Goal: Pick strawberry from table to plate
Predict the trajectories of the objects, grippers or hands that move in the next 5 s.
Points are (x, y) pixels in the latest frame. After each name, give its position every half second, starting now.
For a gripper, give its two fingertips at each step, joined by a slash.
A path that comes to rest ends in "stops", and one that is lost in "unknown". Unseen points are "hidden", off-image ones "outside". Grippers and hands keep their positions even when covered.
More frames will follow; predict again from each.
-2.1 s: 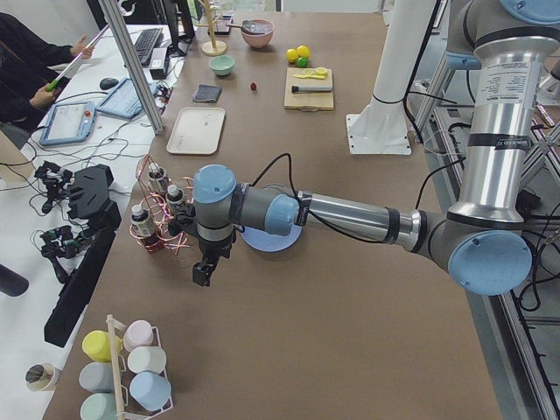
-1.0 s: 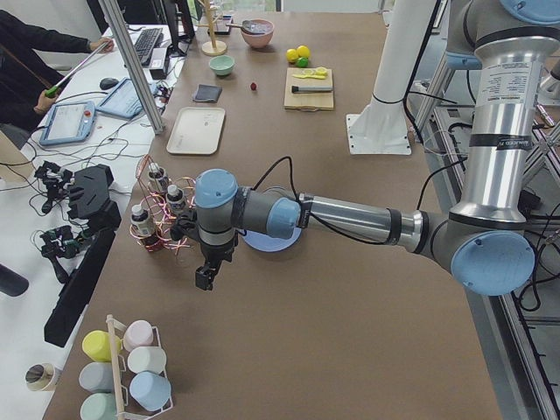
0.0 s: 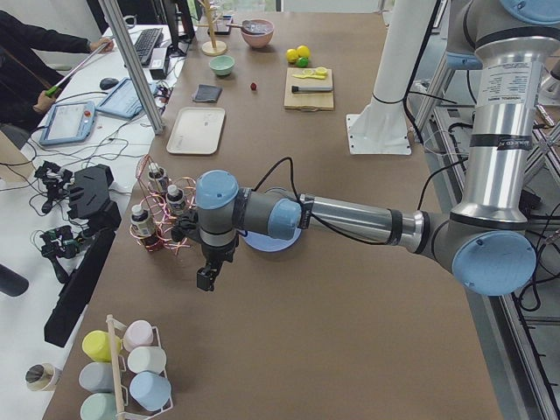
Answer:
robot's left gripper: (210, 289)/(228, 263) (210, 289)/(228, 263) (210, 287)/(228, 262) (215, 289)/(232, 263) (213, 286)/(231, 260) (211, 283)/(230, 258) (214, 286)/(232, 261) (212, 282)/(231, 257) (201, 251)/(221, 230) (204, 239)/(222, 218) (213, 242)/(226, 219)
robot's right gripper: outside outside outside outside outside outside outside outside outside outside (262, 10)/(260, 4)

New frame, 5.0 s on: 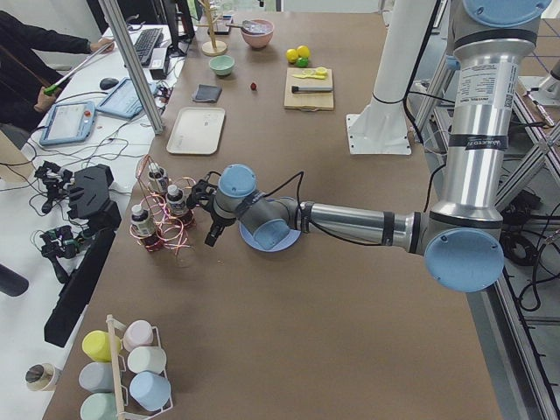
blue plate: (271, 228) (271, 228) (272, 226) (273, 224) (275, 219) (275, 200) (270, 164) (269, 134) (277, 129) (286, 124) (286, 125)
robot's left gripper: (212, 241)/(225, 219) (233, 249)/(242, 226) (250, 260)/(258, 237) (259, 259)/(266, 239) (265, 249)/(265, 247) (268, 226)/(268, 225) (261, 190)/(261, 189) (267, 150)/(267, 149) (284, 137)/(284, 136) (289, 140)/(289, 139) (287, 143)/(287, 141)
robot's right gripper: (262, 9)/(261, 3) (259, 19)/(259, 14) (257, 22)/(257, 16) (257, 23)/(257, 17) (257, 23)/(258, 17) (258, 22)/(258, 17) (258, 22)/(259, 17) (257, 24)/(258, 19) (254, 31)/(256, 26) (254, 35)/(256, 29) (254, 39)/(256, 33)

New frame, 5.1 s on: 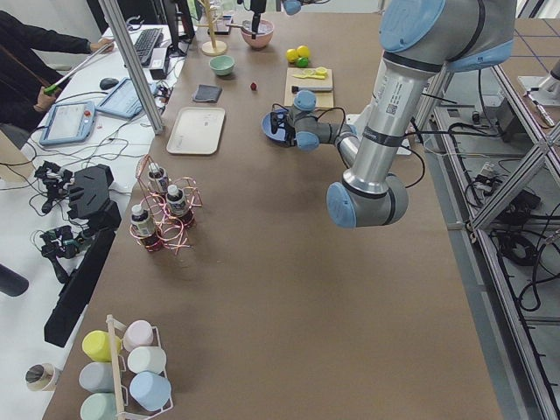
small red strawberry: (254, 87) (254, 87) (254, 87) (254, 87) (254, 87) (254, 87) (254, 87) (252, 88) (249, 89) (251, 92) (266, 108)
robot's left gripper: (286, 144)/(286, 141) (274, 148)/(273, 132) (252, 155)/(252, 136) (225, 170)/(230, 151) (216, 177)/(223, 159) (217, 183)/(223, 164) (217, 184)/(224, 166) (218, 188)/(225, 169) (216, 194)/(224, 175) (208, 221)/(218, 201) (213, 257)/(225, 233)
robot's right gripper: (254, 41)/(256, 35) (256, 47)/(258, 40) (256, 56)/(258, 48) (255, 70)/(256, 61) (255, 83)/(255, 74) (255, 89)/(254, 80) (255, 91)/(255, 83) (254, 91)/(254, 87) (247, 88)/(247, 85) (251, 95)/(251, 92) (265, 113)/(265, 109)

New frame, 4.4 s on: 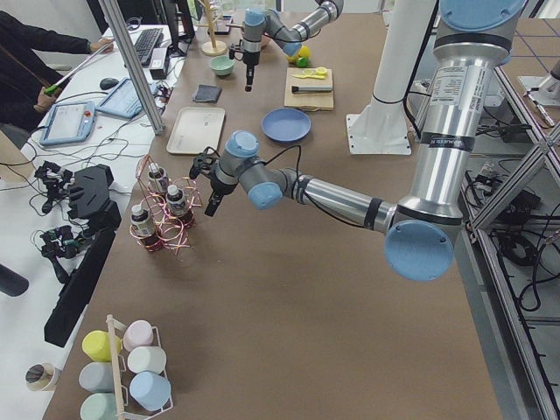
small red strawberry: (248, 89) (263, 105) (278, 121) (283, 124) stops
robot's left gripper: (208, 214)/(218, 194) (211, 249)/(223, 226) (219, 278)/(233, 253) (221, 282)/(234, 257) (220, 282)/(234, 257) (220, 282)/(233, 257) (221, 280)/(234, 255) (221, 277)/(234, 252) (221, 278)/(234, 252) (222, 284)/(237, 259) (223, 290)/(237, 264)
robot's right gripper: (249, 92)/(249, 89) (261, 109)/(261, 105) (278, 124)/(278, 120) (284, 127)/(283, 123) (284, 128)/(284, 123) (280, 123)/(280, 112) (268, 93)/(269, 83) (262, 54)/(261, 44) (269, 21)/(268, 12) (277, 13)/(276, 5) (280, 11)/(280, 4)

